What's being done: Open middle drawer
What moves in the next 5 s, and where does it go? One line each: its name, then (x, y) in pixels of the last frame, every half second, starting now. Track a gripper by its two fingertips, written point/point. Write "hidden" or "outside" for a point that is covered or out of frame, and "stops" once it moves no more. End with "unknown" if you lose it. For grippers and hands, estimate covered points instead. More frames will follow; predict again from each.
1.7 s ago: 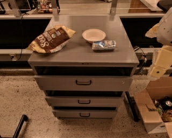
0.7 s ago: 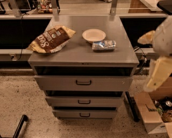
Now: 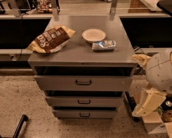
robot gripper: (131, 57)/(133, 115) (128, 61)/(131, 117) (124, 71)/(125, 121) (120, 82)/(117, 125) (119, 86)/(115, 127) (114, 92)/(112, 129) (111, 97)/(111, 130) (109, 99)/(111, 130) (109, 96)/(111, 125) (109, 93)/(110, 120) (109, 93)/(109, 116)

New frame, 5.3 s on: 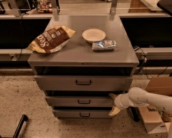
grey metal drawer with black handle: (84, 100) (84, 101) (84, 103) (84, 103) (84, 103) (84, 103) (84, 103) (84, 106) (84, 108) stops
robot gripper: (109, 94)/(109, 115) (109, 97)/(108, 116) (107, 102)/(107, 118) (107, 101)/(108, 119) (108, 97)/(110, 124) (108, 98)/(110, 124) (108, 101)/(109, 123) (106, 106)/(110, 126) (103, 108)/(109, 128) (103, 102)/(112, 130) (103, 100)/(112, 131)

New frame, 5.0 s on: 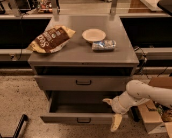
robot gripper: (103, 100)/(112, 131) (105, 101)/(111, 128) (106, 105)/(107, 118) (105, 107)/(105, 110) (105, 107)/(105, 109) (103, 106)/(103, 108) (101, 105)/(101, 107) (101, 106)/(101, 108) (101, 107)/(102, 109) (102, 108)/(102, 110) (102, 111)/(103, 113)

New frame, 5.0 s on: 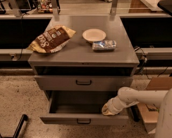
grey metal drawer with black handle: (84, 109) (84, 111) (84, 113) (84, 114) (84, 116) stops
robot gripper: (102, 111)/(103, 113) (105, 117)/(105, 119) (104, 119)/(105, 122) (105, 121)/(106, 124) (107, 126)/(108, 129) (107, 125)/(108, 128) (107, 124)/(108, 127) (108, 121)/(109, 124) (107, 119)/(108, 122) (106, 117)/(107, 120) (105, 119)/(106, 122)

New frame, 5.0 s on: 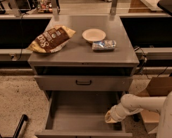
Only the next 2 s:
robot gripper: (105, 119)/(106, 122) (105, 125)/(105, 127) (104, 130)/(105, 133) (105, 129)/(106, 131) (107, 127)/(108, 130)

